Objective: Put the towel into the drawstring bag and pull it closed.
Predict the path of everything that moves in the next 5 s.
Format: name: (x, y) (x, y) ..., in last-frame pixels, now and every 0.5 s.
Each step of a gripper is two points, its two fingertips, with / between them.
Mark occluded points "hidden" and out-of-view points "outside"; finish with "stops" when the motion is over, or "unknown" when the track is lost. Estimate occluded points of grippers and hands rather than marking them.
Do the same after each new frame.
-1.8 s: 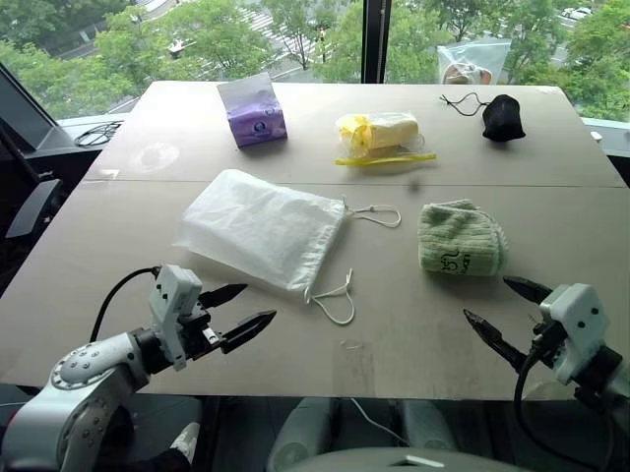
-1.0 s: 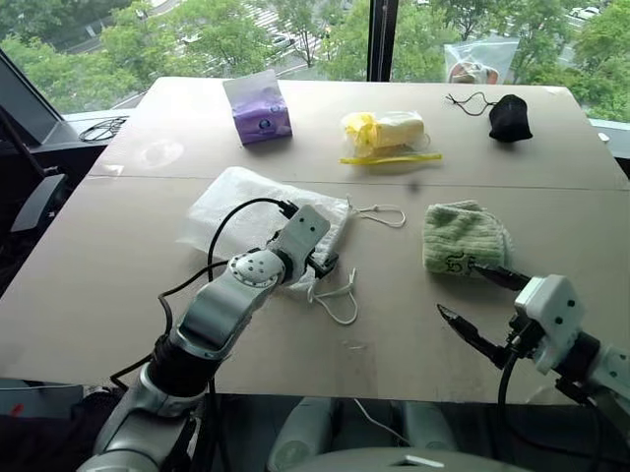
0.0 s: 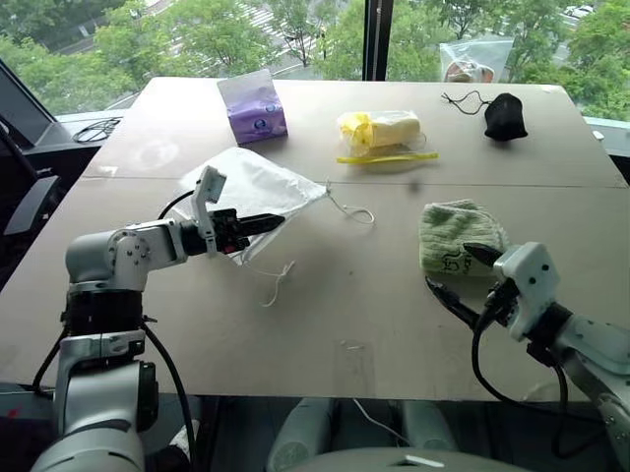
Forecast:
white drawstring bag: (248, 200) (245, 199) (243, 198) (242, 200) (242, 200) (236, 197) (226, 189) (220, 185) stops
left gripper: (285, 217)/(285, 219) (280, 219)/(286, 226) (275, 221)/(287, 234) (272, 218)/(292, 241) (275, 220)/(294, 243) (265, 215)/(285, 236) (251, 205)/(272, 226) (249, 194)/(276, 217) (256, 193)/(288, 216) (249, 188)/(284, 214) (237, 183)/(274, 211)
right gripper: (425, 277)/(463, 245) (417, 284)/(452, 249) (409, 291)/(442, 252) (403, 293)/(435, 254) (403, 295)/(435, 255) (401, 294)/(433, 253) (401, 294)/(432, 252) (399, 293)/(431, 253) (399, 293)/(430, 253) (397, 289)/(430, 249) (395, 283)/(429, 242)

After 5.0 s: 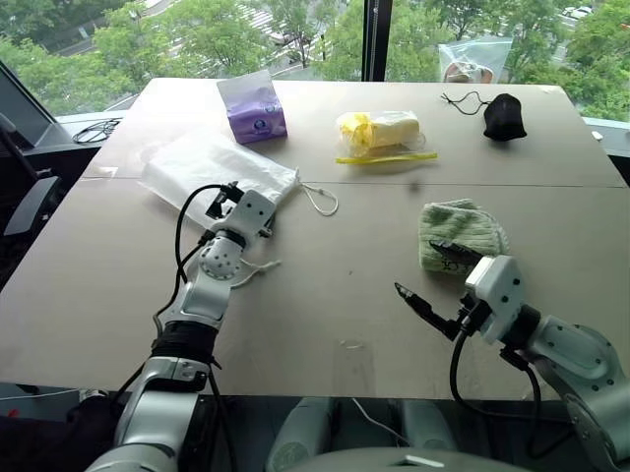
white drawstring bag: (219, 184) (202, 180) (233, 186) (268, 195) (267, 201) (273, 207) (281, 209) (282, 202) (282, 196) (277, 193) (272, 190)
green folded towel: (463, 238) (463, 238) (463, 238) (463, 238) (454, 237) (441, 243) (349, 213) (362, 241) (372, 260) (376, 256) (379, 251)
left gripper: (237, 183)/(274, 211) (248, 196)/(254, 198) (263, 185)/(267, 188) (290, 178)/(291, 181) (293, 184)/(294, 187) (299, 188)/(300, 191) (319, 202)/(320, 205) (294, 205)/(307, 211) (289, 209)/(311, 220) (303, 205)/(316, 212) (316, 200)/(321, 205)
right gripper: (395, 283)/(429, 242) (396, 282)/(431, 242) (427, 254)/(462, 228) (454, 233)/(486, 218) (448, 242)/(463, 229) (434, 249)/(441, 243) (345, 216)/(349, 214) (359, 243)/(363, 241) (370, 262)/(374, 260) (373, 257)/(377, 256) (377, 253)/(381, 251)

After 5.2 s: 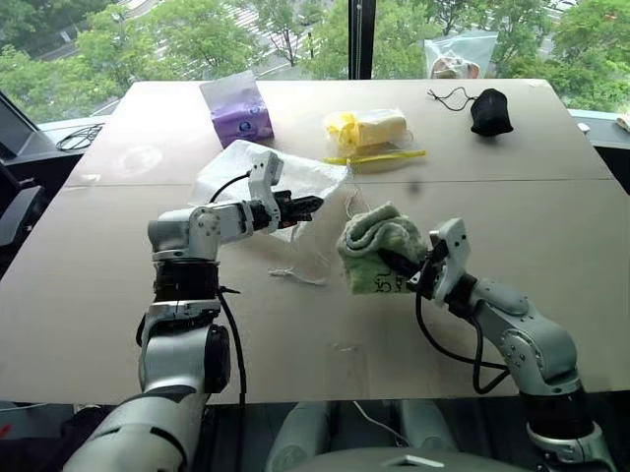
white drawstring bag: (270, 189) (271, 206) (245, 206) (245, 203) (247, 200) (249, 195) (266, 204) (272, 201) (265, 177) (268, 159) (269, 193)
green folded towel: (381, 250) (368, 214) (389, 245) (391, 252) (392, 257) (393, 261) (355, 225) (334, 225) (326, 241) (322, 224) (313, 222)
left gripper: (322, 199)/(323, 202) (322, 225)/(323, 227) (277, 240)/(285, 253) (259, 229)/(274, 253) (254, 226)/(270, 250) (253, 217)/(271, 242) (296, 224)/(302, 233) (319, 230)/(320, 233) (324, 234)/(325, 237) (317, 250)/(318, 253) (336, 250)/(337, 253)
right gripper: (378, 252)/(382, 250) (364, 218)/(368, 216) (384, 248)/(388, 246) (385, 255)/(389, 253) (387, 259)/(391, 257) (388, 262)/(392, 260) (353, 229)/(357, 227) (329, 228)/(333, 226) (318, 242)/(322, 239) (324, 234)/(328, 231) (320, 228)/(324, 225)

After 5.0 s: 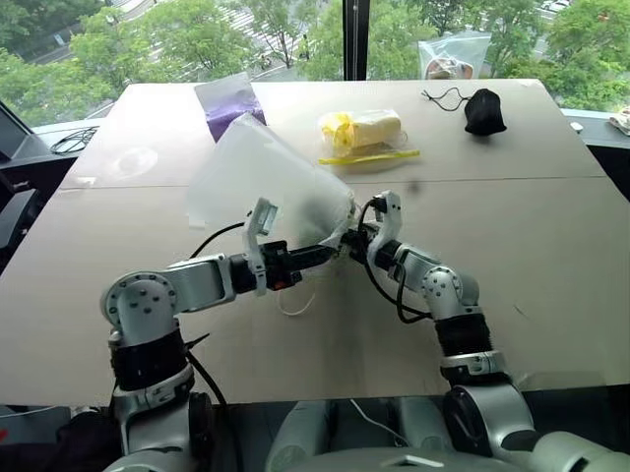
white drawstring bag: (269, 193) (269, 213) (284, 208) (285, 205) (281, 200) (274, 195) (271, 194) (275, 196) (280, 196) (280, 192) (295, 164)
green folded towel: (313, 222) (298, 233) (298, 229) (290, 219) (279, 205) (271, 200) (267, 201) (270, 203) (276, 204) (276, 201) (293, 178)
left gripper: (336, 250)/(337, 253) (321, 266)/(322, 269) (296, 237)/(297, 239) (292, 222)/(293, 224) (282, 206)/(282, 208) (267, 203)/(273, 208) (234, 223)/(253, 233) (215, 254)/(241, 268) (231, 249)/(257, 266) (208, 229)/(223, 240) (129, 164)/(133, 166)
right gripper: (320, 228)/(324, 225) (304, 240)/(308, 237) (331, 247)/(343, 230) (339, 251)/(356, 233) (360, 266)/(383, 237) (340, 235)/(355, 223) (344, 235)/(348, 232) (347, 243)/(351, 240) (355, 245)/(358, 242) (364, 230)/(367, 228) (396, 176)/(399, 174)

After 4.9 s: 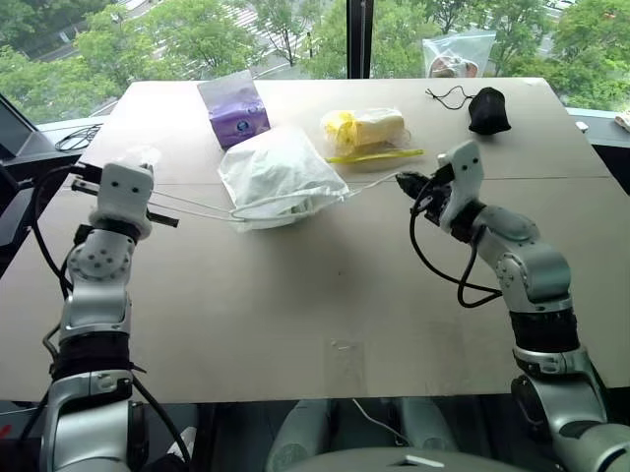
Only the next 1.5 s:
white drawstring bag: (281, 179) (354, 104) (371, 146) (380, 167)
green folded towel: (278, 189) (355, 133) (370, 168) (376, 184)
left gripper: (141, 184)/(145, 186) (81, 84)/(85, 86) (202, 125)/(205, 128) (284, 214)/(286, 217)
right gripper: (396, 176)/(399, 174) outside (487, 204)/(491, 201) (451, 276)/(455, 271)

